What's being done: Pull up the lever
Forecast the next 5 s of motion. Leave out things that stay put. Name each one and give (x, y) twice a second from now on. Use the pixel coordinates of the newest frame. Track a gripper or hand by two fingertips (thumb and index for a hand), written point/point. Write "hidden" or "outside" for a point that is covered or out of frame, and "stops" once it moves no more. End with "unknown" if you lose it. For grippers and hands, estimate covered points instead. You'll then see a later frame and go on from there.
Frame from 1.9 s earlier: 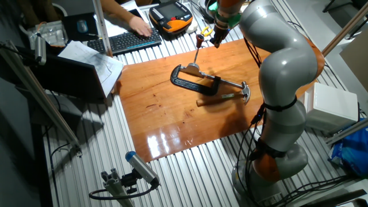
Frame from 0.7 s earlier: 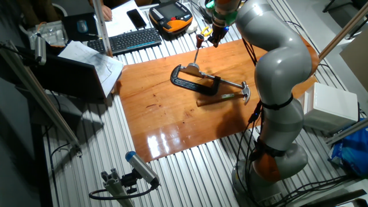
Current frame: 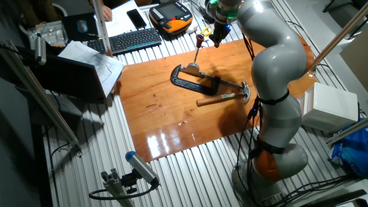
human hand: (112, 14)/(110, 20) (112, 14)/(110, 20) (112, 14)/(110, 20) (112, 14)/(110, 20) (112, 14)/(110, 20) (107, 16)/(105, 21) (96, 19)/(90, 24) (91, 22)/(85, 26) (90, 25)/(85, 28) (90, 25)/(85, 29) (111, 27)/(106, 31)
gripper: (216, 47)/(216, 47) (216, 48)/(216, 48) (214, 51)/(214, 51) (212, 56)/(212, 56) stops

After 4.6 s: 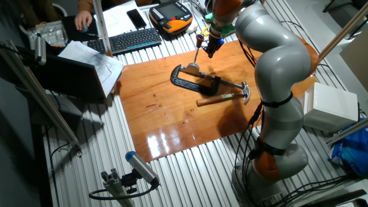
human hand: (90, 25)/(85, 29) (116, 27)/(112, 31) (142, 29)/(139, 34) (139, 33)/(136, 40) (143, 33)/(141, 39) (150, 32)/(148, 38) (153, 32)/(151, 37) (145, 31)/(144, 36) (111, 27)/(106, 31) (90, 25)/(83, 29) (89, 26)/(83, 29)

